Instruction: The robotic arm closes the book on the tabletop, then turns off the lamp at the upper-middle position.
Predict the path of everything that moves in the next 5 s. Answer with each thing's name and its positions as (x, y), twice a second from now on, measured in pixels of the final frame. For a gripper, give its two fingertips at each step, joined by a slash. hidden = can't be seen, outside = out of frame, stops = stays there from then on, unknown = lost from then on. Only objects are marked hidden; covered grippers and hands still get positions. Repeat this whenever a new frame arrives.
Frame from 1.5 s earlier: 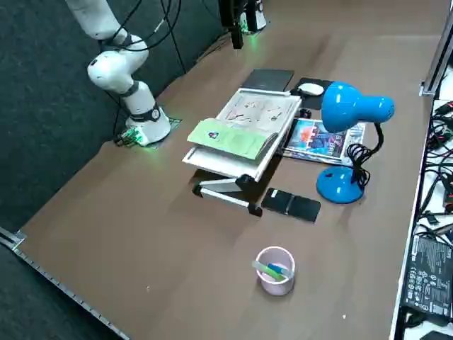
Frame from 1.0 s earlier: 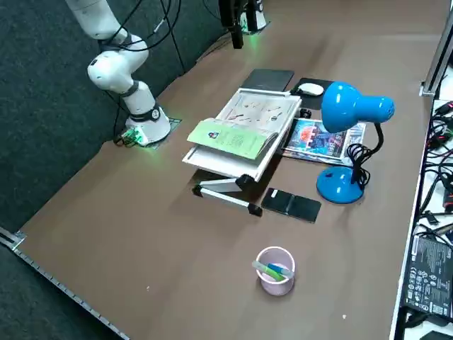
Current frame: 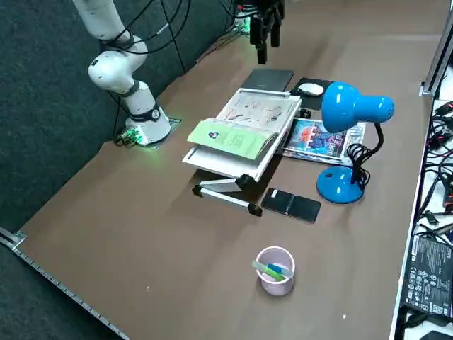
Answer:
gripper: (265, 65)/(278, 49) (281, 82)/(293, 65) (293, 99)/(304, 82) (298, 110)/(307, 93) (299, 122)/(307, 105) (298, 125)/(306, 108) (278, 125)/(287, 108) (258, 135)/(266, 115) (243, 149)/(249, 126) (241, 155)/(245, 130) (237, 165)/(241, 140)

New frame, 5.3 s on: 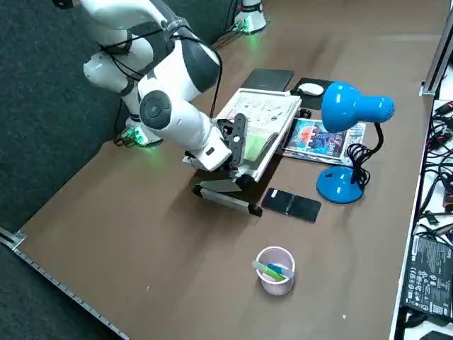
colorful green book: (245, 125) (245, 125) (246, 123) (247, 119) (249, 116) (250, 113) (251, 111) stops
gripper: (235, 168)/(238, 143) (232, 168)/(235, 143) (241, 151)/(243, 126) (246, 135)/(247, 126) (254, 120)/(254, 120) (263, 103)/(263, 102) (267, 97)/(267, 96) stops

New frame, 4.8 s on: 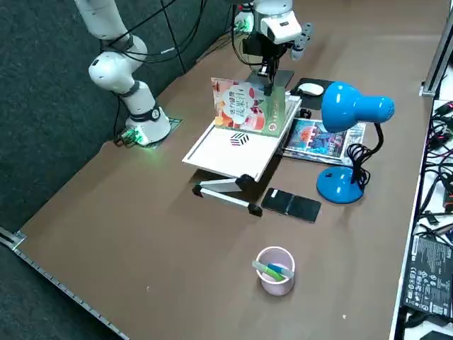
gripper: (268, 93)/(268, 93) (269, 92)/(269, 91) (272, 92)/(272, 92) (273, 98)/(273, 98) (274, 100)/(274, 100) (276, 103)/(276, 103) (276, 106)/(276, 105) (276, 105)/(277, 104) (278, 102)/(286, 90) (288, 88)/(294, 78) (306, 94)/(307, 92)

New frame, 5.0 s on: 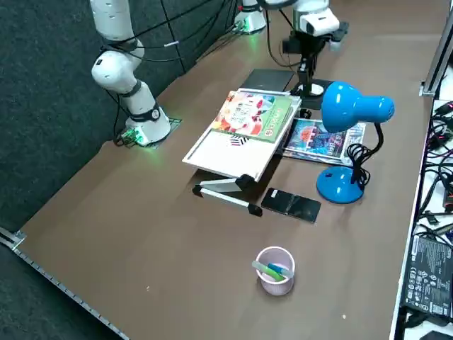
gripper: (306, 94)/(307, 92) (319, 127)/(319, 126) (321, 151)/(321, 151) (321, 160)/(321, 160) (323, 167)/(323, 167) (325, 172)/(325, 172) (324, 173)/(324, 173) (327, 170)/(327, 170) (330, 157)/(330, 157) (332, 131)/(332, 131) (329, 96)/(329, 96)

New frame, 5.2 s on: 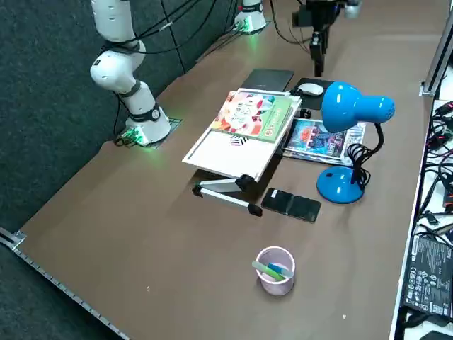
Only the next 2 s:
gripper: (318, 73)/(318, 73) (296, 53)/(297, 50) (279, 49)/(285, 37) (261, 39)/(272, 22) (251, 40)/(265, 23)

